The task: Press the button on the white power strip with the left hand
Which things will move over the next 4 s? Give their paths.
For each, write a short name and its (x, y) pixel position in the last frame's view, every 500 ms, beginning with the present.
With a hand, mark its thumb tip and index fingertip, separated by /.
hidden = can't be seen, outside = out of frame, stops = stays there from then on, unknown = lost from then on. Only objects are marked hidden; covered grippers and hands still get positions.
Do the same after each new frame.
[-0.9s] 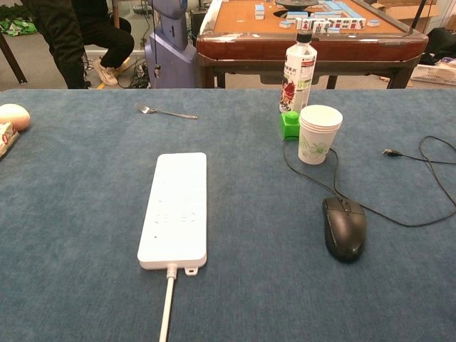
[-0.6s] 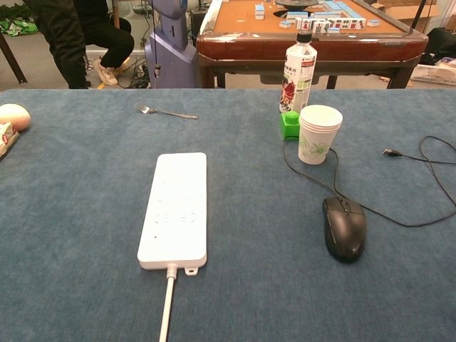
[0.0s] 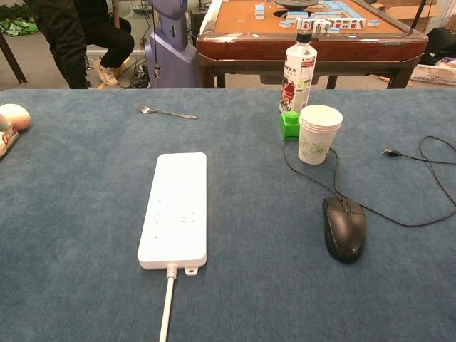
robot hand: outside (58, 203)/(110, 187) (118, 229)/(163, 217) (135, 233)/(176, 223) (140, 242)/(177, 234) (140, 244)/(177, 237) (134, 236)/(171, 226) (83, 193)/(126, 174) outside

